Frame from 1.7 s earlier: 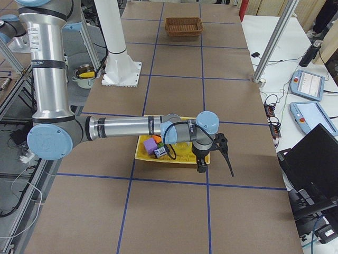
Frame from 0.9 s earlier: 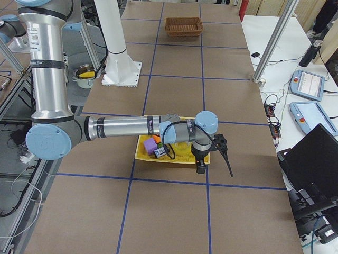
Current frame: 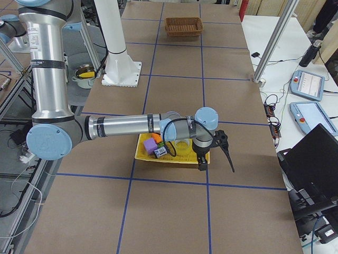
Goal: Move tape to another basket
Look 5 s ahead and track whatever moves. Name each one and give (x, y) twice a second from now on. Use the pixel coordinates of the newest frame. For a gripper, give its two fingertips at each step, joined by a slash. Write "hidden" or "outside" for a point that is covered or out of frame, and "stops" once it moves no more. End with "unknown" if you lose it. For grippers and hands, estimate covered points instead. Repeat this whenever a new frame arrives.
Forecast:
yellow tape roll: (182, 146) (182, 146) (182, 146) (182, 146) (182, 145) (182, 145) hidden hidden hidden (208, 47) (198, 39)
robot's left gripper: (193, 2)/(193, 6) (194, 1)/(193, 5) (194, 1)/(193, 5) (194, 1)/(193, 5) (194, 1)/(193, 5) (194, 1)/(193, 5) (195, 1)/(194, 5) (197, 1)/(195, 5) (198, 1)/(197, 5) (201, 6)/(201, 9) (204, 10)/(205, 11)
robot's right gripper: (197, 150)/(201, 167) (202, 132)/(209, 148) (191, 135)/(200, 148) (184, 141)/(192, 154) (182, 147)/(190, 159) (185, 149)/(188, 154) (185, 142)/(187, 145) (192, 121)/(193, 124) (202, 88)/(203, 91) (205, 58)/(205, 61) (192, 42)/(192, 45)

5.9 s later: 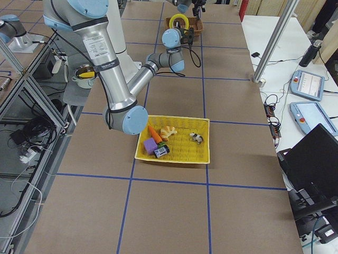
yellow tape roll: (179, 23) (176, 22) (173, 21) (171, 20) stops
robot's left gripper: (193, 23)/(198, 15) (182, 21)/(187, 9) (173, 17)/(178, 2) (170, 18)/(175, 3) (169, 19)/(174, 5) (169, 20)/(174, 5) (169, 20)/(174, 6) stops
robot's right gripper: (177, 31)/(177, 35) (173, 29)/(173, 33) (172, 29)/(172, 32) (170, 27)/(170, 31) stops

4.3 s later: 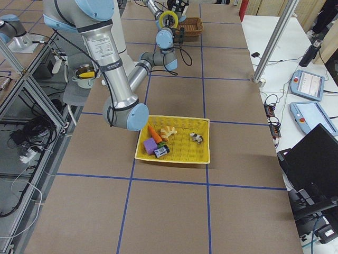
yellow tape roll: (168, 20) (169, 20) (169, 20) (169, 19) (169, 17) (173, 21) (179, 24) (190, 22) (201, 20) (196, 20) (191, 21)
robot's left gripper: (169, 21)/(173, 7) (168, 21)/(173, 8) (168, 20)/(172, 9) (169, 18)/(171, 11) (168, 14)/(170, 11) (168, 16)/(169, 12) (177, 24)/(178, 21) (193, 29)/(193, 27) (198, 25)/(198, 25) (191, 26)/(191, 27) (185, 27)/(184, 28)
robot's right gripper: (167, 28)/(167, 32) (168, 29)/(168, 32) (168, 28)/(168, 32) (169, 28)/(168, 32) (171, 23)/(169, 33) (173, 26)/(171, 41) (192, 42)/(191, 58) (214, 62)/(216, 78) (222, 87)/(227, 102) (213, 103)/(220, 116) (207, 109)/(214, 122)

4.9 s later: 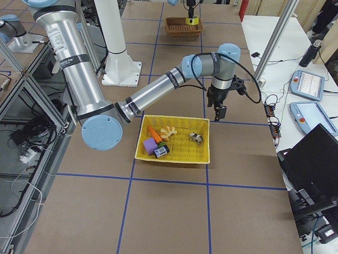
yellow tape roll: (192, 21) (189, 23) (185, 26) stops
robot's left gripper: (186, 27)/(186, 27) (182, 27)/(182, 28) (181, 22)/(179, 26) (183, 15)/(180, 19) (184, 4)/(182, 8) (187, 1)/(185, 5) outside/(185, 3) stops
robot's right gripper: (208, 108)/(215, 121) (206, 111)/(213, 124) (200, 123)/(206, 137) (192, 140)/(198, 156) (191, 144)/(196, 161) (188, 161)/(193, 178) (187, 164)/(191, 181) (186, 160)/(190, 178) stops

